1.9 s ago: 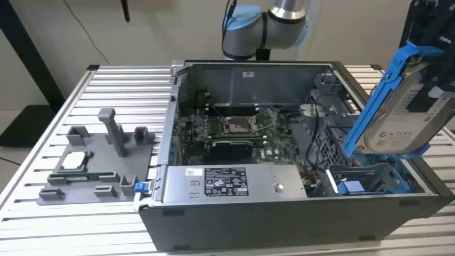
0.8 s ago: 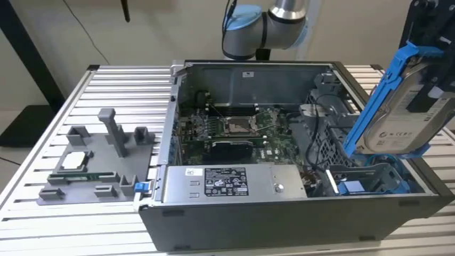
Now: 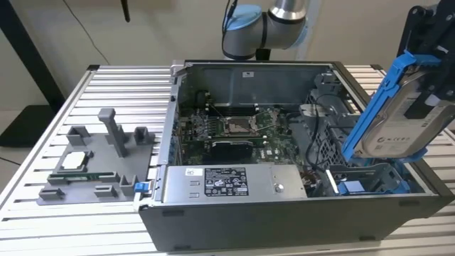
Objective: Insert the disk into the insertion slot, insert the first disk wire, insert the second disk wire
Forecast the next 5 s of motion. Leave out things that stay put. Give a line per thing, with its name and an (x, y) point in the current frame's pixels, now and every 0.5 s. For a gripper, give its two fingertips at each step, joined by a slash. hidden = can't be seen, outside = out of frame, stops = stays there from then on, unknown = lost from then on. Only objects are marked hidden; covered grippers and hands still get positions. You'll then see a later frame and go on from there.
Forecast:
hard disk in blue caddy: (411, 112) (408, 116) (405, 120) (403, 124) (401, 127) (399, 131) (395, 135) (392, 139) (389, 142) (386, 145) (384, 148)
gripper: (406, 108)/(406, 108) (402, 112)/(402, 112) (399, 116)/(399, 116) (398, 119)/(398, 119) (397, 123)/(397, 123) (395, 127)/(395, 127) (392, 131)/(392, 131) (388, 135)/(388, 135) (385, 138)/(385, 138) (383, 141)/(383, 141) (380, 145)/(380, 145)

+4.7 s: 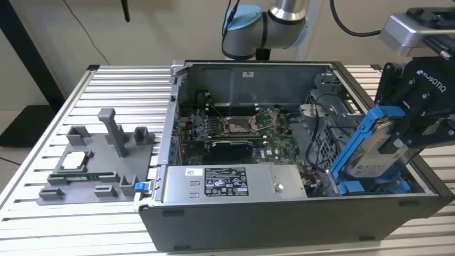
hard disk in blue caddy: (385, 146) (383, 149) (381, 152) (378, 154) (377, 156) (376, 156) (376, 157) (367, 168) (351, 189) stops
gripper: (382, 143)/(382, 143) (378, 148)/(378, 148) (375, 152)/(375, 152) (373, 154)/(373, 154) (373, 154)/(373, 154) (372, 155)/(372, 155) (372, 156)/(372, 156) (372, 156)/(372, 156) (363, 130)/(392, 175) (364, 129)/(393, 174) (366, 125)/(396, 170)

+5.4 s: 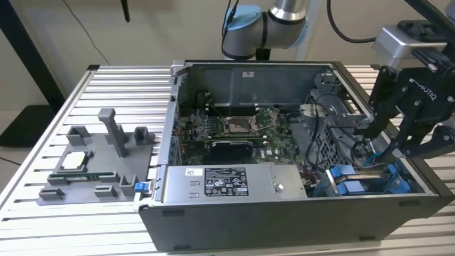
gripper: (367, 122)/(397, 167) (367, 117)/(397, 161) (361, 110)/(389, 151) (357, 106)/(384, 145) (356, 108)/(383, 148) (354, 108)/(380, 148) (355, 108)/(380, 147) (360, 127)/(364, 134) (361, 131)/(361, 131) stops

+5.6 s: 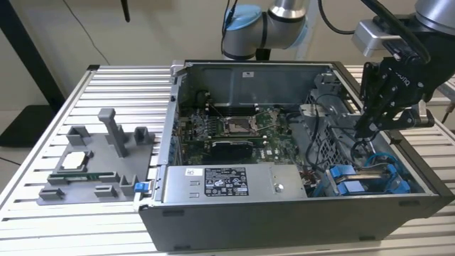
gripper: (362, 131)/(362, 131) (365, 133)/(365, 133) (368, 136)/(368, 136) (370, 139)/(370, 139) (371, 140)/(371, 140) (371, 141)/(371, 141) stops

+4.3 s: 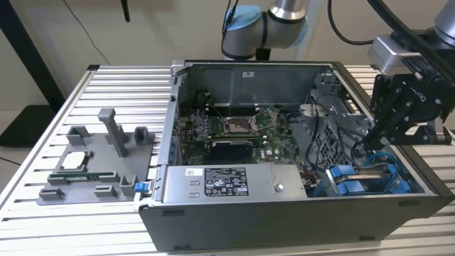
gripper: (372, 143)/(372, 143) (372, 144)/(372, 144) (373, 145)/(373, 145) (374, 148)/(374, 148) (374, 150)/(374, 150) (374, 153)/(374, 153) (377, 156)/(377, 156) (379, 157)/(379, 157) stops

